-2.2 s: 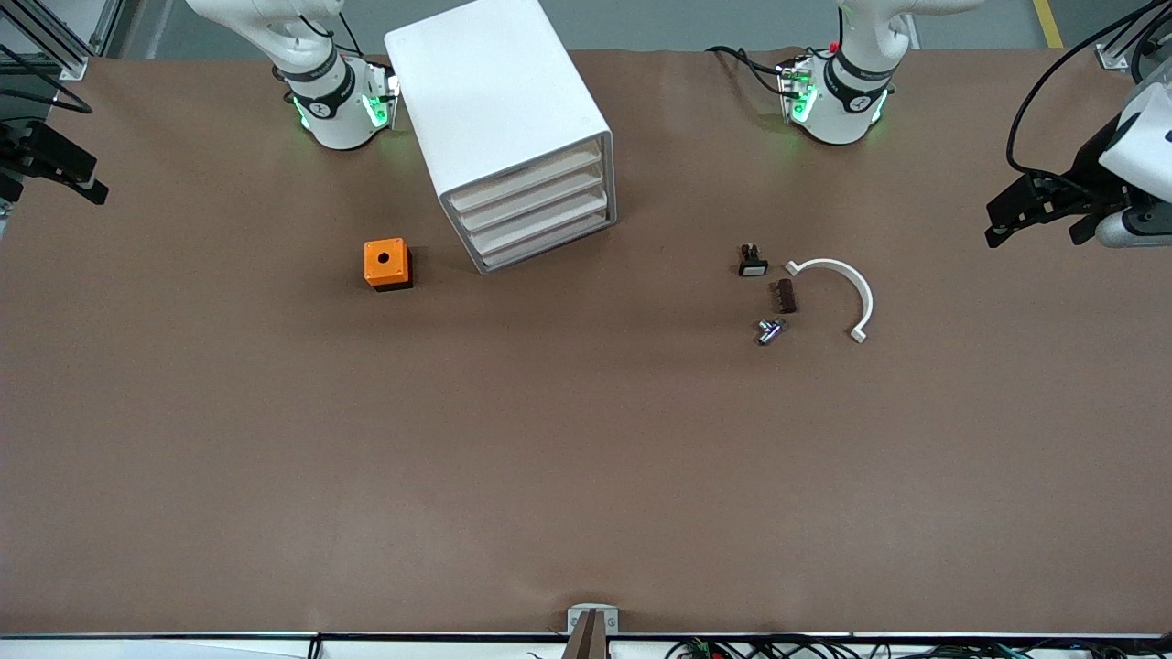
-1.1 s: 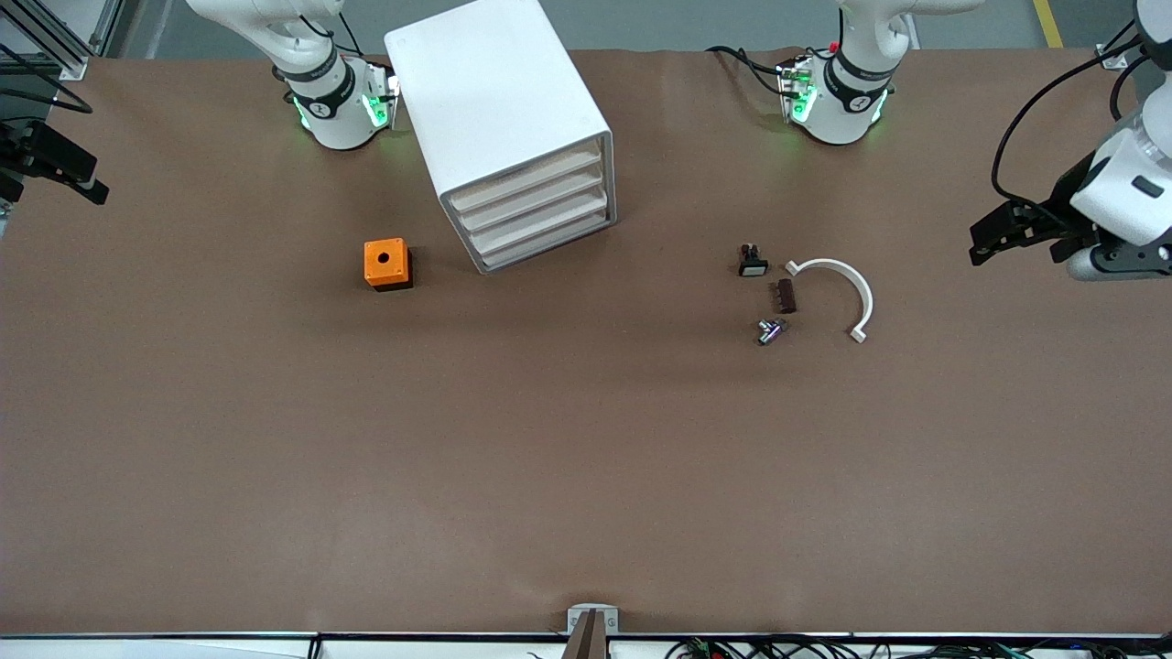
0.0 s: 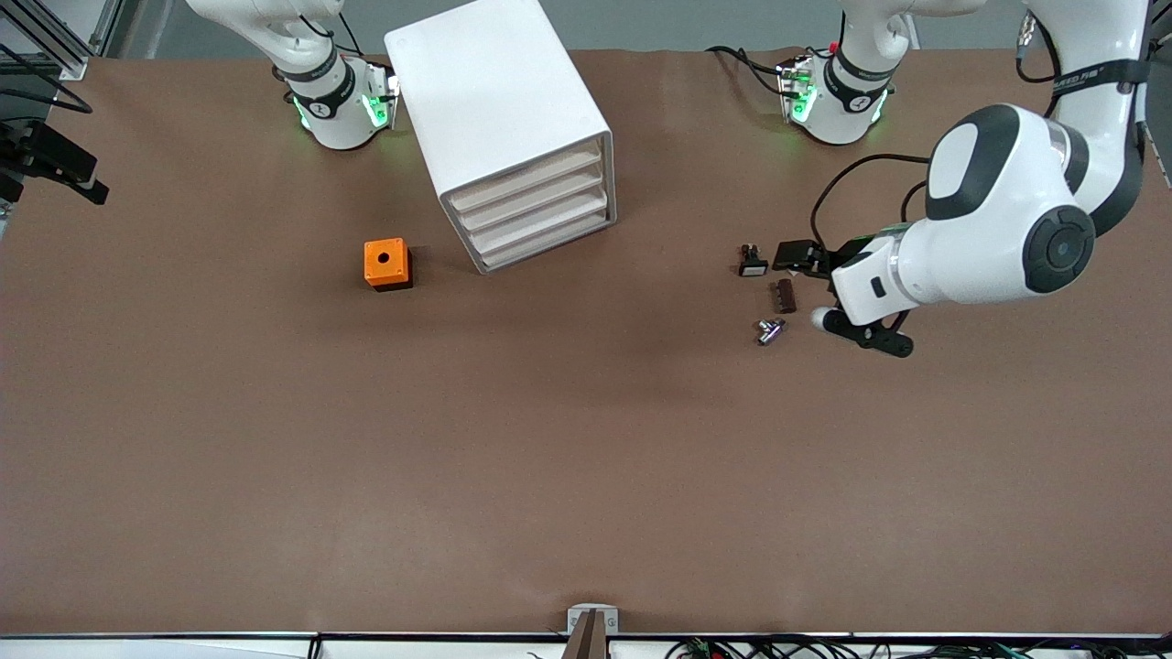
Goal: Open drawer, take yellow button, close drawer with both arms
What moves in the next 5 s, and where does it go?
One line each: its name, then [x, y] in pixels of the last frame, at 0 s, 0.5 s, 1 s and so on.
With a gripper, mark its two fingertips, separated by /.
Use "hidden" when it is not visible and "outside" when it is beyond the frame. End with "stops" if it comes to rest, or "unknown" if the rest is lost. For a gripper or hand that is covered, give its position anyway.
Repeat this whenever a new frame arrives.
robot's left gripper: [774, 264]/[825, 284] [697, 250]/[737, 275] [634, 236]/[665, 264] [592, 227]/[616, 253] [558, 208]/[576, 232] [526, 186]/[545, 210] [526, 182]/[539, 203] [530, 181]/[538, 196] [521, 173]/[526, 185] [522, 177]/[524, 181] [522, 187]/[524, 191]

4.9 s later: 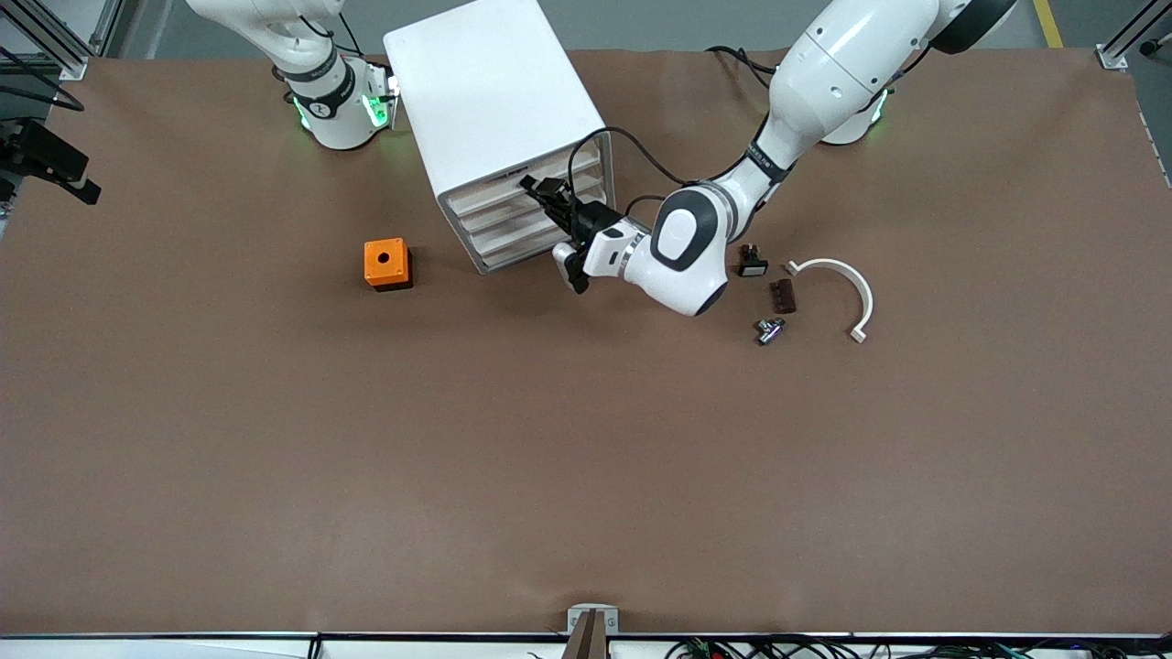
white cabinet drawer: [524, 176] [532, 196] [540, 213] [545, 222] stops
yellow push button: hidden [522, 212] [534, 238] [541, 254] stops
robot's left gripper: [521, 181]/[523, 186] [538, 224]/[540, 229] [554, 262]/[556, 266] [561, 275]/[563, 279] [573, 286]/[581, 300] [625, 323]/[646, 344] [694, 352]/[724, 379] [748, 372]/[785, 401] [784, 381]/[833, 408] [788, 384]/[844, 407] [773, 380]/[833, 395]
robot's right gripper: [14, 195]/[94, 197] [10, 194]/[90, 198] [31, 210]/[110, 212] [170, 192]/[239, 210] [351, 189]/[403, 228] [448, 203]/[488, 248] [492, 233]/[523, 281] [519, 240]/[548, 288] [534, 224]/[564, 270] [532, 229]/[559, 275] [542, 243]/[554, 264]

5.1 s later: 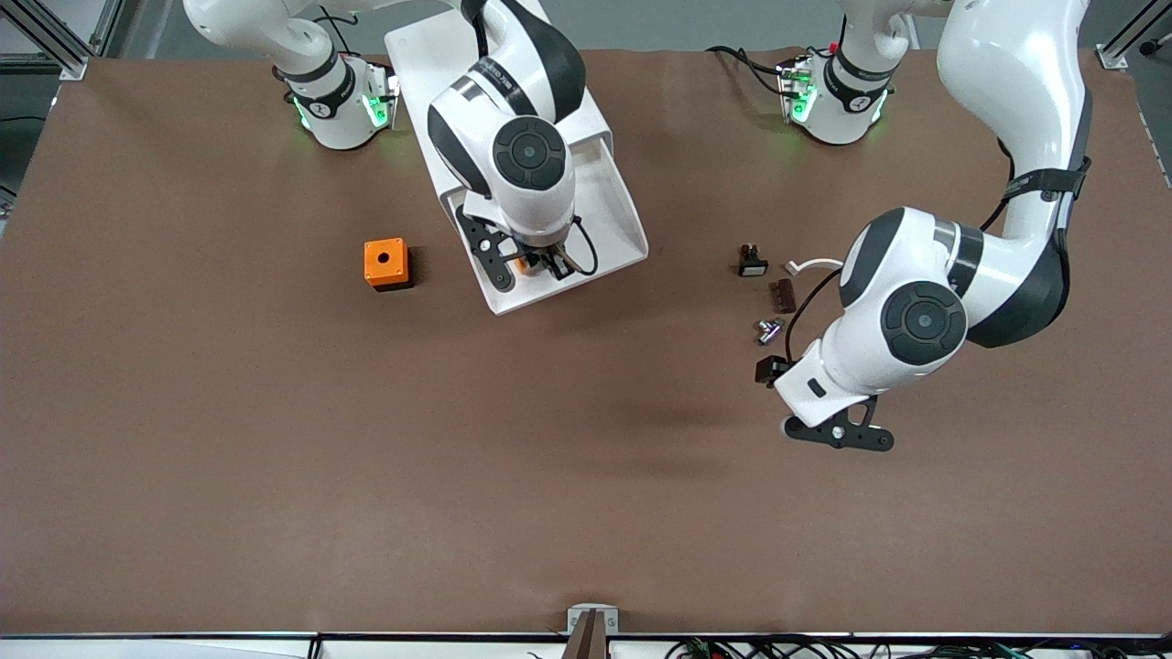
white cabinet drawer: [546, 223] [546, 223] [546, 223] [546, 223] [545, 221] [544, 217] [534, 200] [528, 187] [524, 176] stops
yellow push button: [540, 256] [476, 238] [270, 264] [170, 314] [157, 345] [169, 359] [181, 373] stops
robot's left gripper: [771, 382]/[832, 391] [735, 379]/[794, 368] [675, 356]/[729, 338] [614, 327]/[667, 312] [582, 308]/[633, 290] [560, 291]/[609, 271] [531, 266]/[579, 245] [509, 245]/[558, 225] [493, 226]/[540, 205] [477, 220]/[522, 197] [476, 230]/[522, 207]
robot's right gripper: [539, 241]/[551, 261] [471, 218]/[487, 240] [255, 241]/[283, 253] [151, 307]/[179, 309] [150, 342]/[174, 342] [163, 355]/[186, 354] [171, 374]/[193, 373] [184, 370]/[205, 370] [184, 370]/[205, 371] [153, 380]/[203, 382] [116, 370]/[172, 370]

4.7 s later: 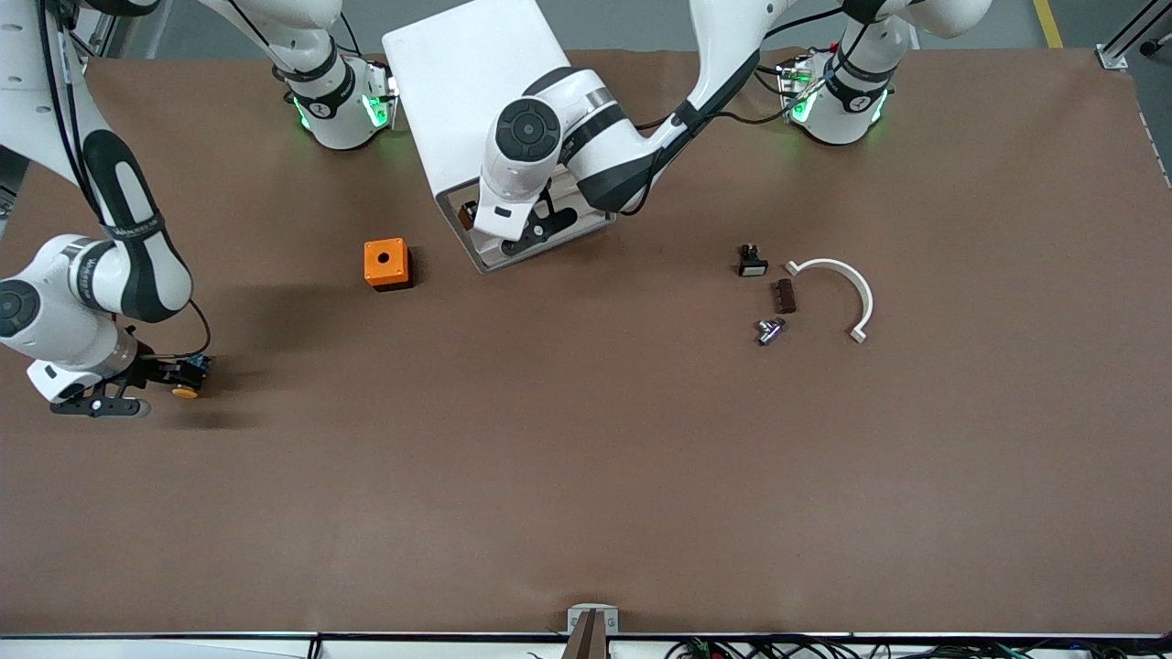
robot's left gripper: [477, 220]/[522, 197] [494, 259]/[541, 238] [585, 342]/[637, 326] [679, 384]/[735, 373] [829, 399]/[893, 398] [940, 363]/[1013, 364] [988, 311]/[1066, 309] [1000, 279]/[1078, 276] [1014, 272]/[1094, 269] stops
robot's right gripper: [142, 383]/[193, 384] [107, 360]/[166, 360] [105, 328]/[167, 327] [85, 298]/[152, 299] [28, 287]/[95, 290] [37, 284]/[104, 286] [28, 283]/[97, 286] [37, 267]/[106, 267] [18, 264]/[95, 261] [25, 253]/[103, 250] [28, 252]/[105, 248]

